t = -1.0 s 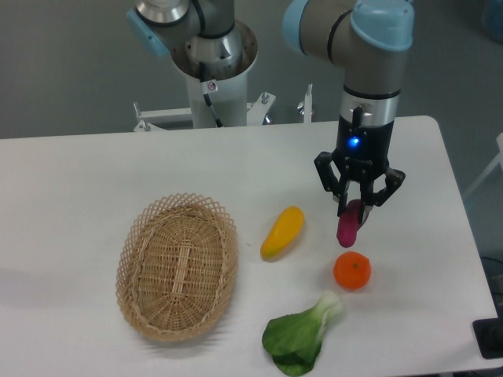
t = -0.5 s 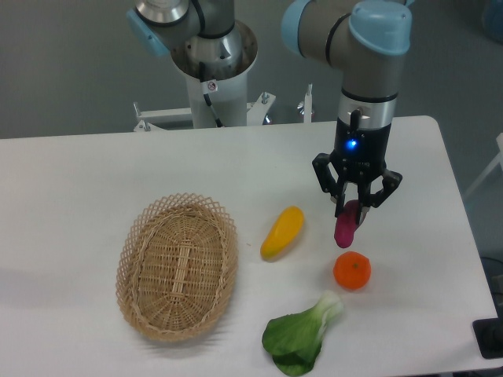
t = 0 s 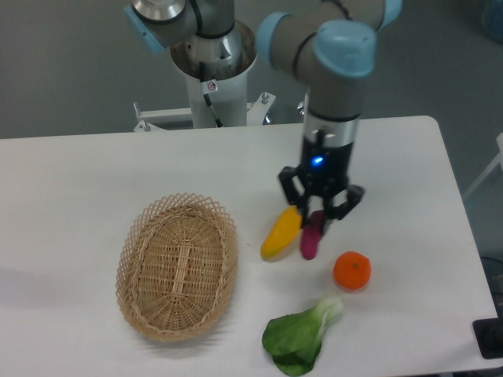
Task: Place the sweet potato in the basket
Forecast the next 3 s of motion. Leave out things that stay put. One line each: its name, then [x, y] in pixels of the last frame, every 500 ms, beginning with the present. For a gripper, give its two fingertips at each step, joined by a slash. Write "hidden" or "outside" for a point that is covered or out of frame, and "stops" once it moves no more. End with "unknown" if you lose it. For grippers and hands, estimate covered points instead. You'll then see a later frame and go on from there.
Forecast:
purple sweet potato: [313, 235] [234, 258] [182, 263] [178, 259] [181, 264] [184, 268] [186, 272]
gripper: [322, 228]/[313, 225] [238, 252]/[230, 249] [187, 256]/[180, 253] [186, 254]/[178, 248] [201, 264]/[168, 243] [274, 279]/[231, 262] [352, 235]/[306, 219]

